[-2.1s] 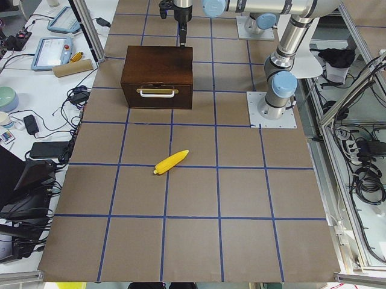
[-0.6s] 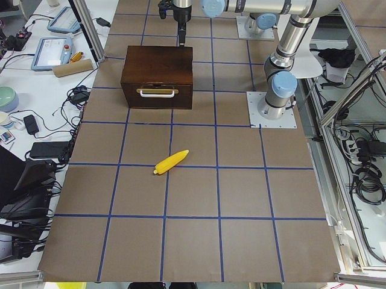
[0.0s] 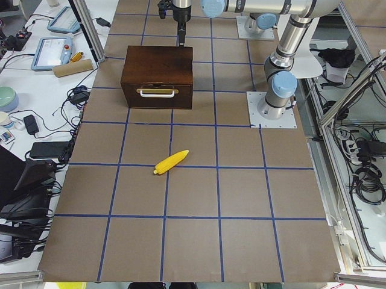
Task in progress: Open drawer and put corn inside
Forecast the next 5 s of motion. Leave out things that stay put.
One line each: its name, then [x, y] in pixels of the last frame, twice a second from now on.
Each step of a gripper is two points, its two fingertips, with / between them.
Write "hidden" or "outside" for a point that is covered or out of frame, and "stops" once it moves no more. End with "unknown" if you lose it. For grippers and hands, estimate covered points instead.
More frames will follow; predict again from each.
robot's left gripper: [181, 49]/[181, 37] [176, 58]/[174, 46] [172, 82]/[169, 68] [168, 101]/[166, 86] [163, 118]/[164, 102] [160, 120]/[162, 103] [157, 114]/[158, 97] [157, 112]/[157, 95] stops

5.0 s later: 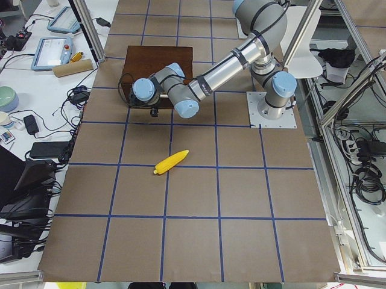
wooden drawer with white handle: [157, 92] [157, 92] [157, 92] [157, 94] [157, 97] [157, 100] [157, 101] stops
robot's left gripper: [157, 111]/[157, 94] [157, 113]/[157, 96] [157, 114]/[157, 97] [157, 118]/[157, 102] [159, 125]/[158, 108] [160, 130]/[159, 113] [162, 135]/[160, 118] [163, 137]/[161, 120] [161, 133]/[159, 115] [161, 124]/[160, 105] [167, 129]/[166, 112]

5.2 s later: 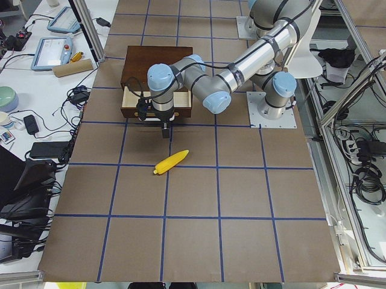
yellow corn cob: [171, 162] [171, 162] [173, 163] [175, 165] [175, 164] [175, 164] [174, 159] [173, 151] [171, 131] [169, 111] [165, 94]
robot's left gripper: [166, 141]/[165, 124] [165, 160]/[164, 143] [162, 169]/[163, 152] [164, 172]/[165, 155] [165, 173]/[166, 156] [166, 169]/[167, 160] [165, 168]/[166, 160] [164, 158]/[165, 150] [166, 138]/[166, 137] [161, 119]/[161, 118] [153, 97]/[153, 96]

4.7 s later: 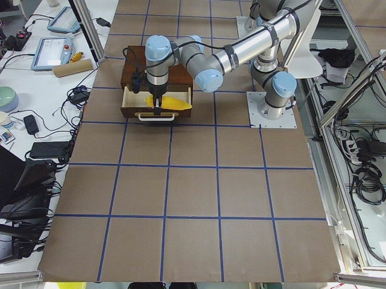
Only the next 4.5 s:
yellow corn cob: [168, 103] [162, 89] [161, 90] [161, 94] [158, 101] [156, 104] stops
robot's left gripper: [157, 109]/[157, 108] [153, 95]/[152, 94] [153, 99]/[153, 98] [153, 102]/[153, 98] [152, 102]/[152, 88] [156, 87]/[157, 72] [166, 69]/[167, 55] [168, 58]/[170, 45] [171, 48]/[173, 35] [173, 47]/[175, 34]

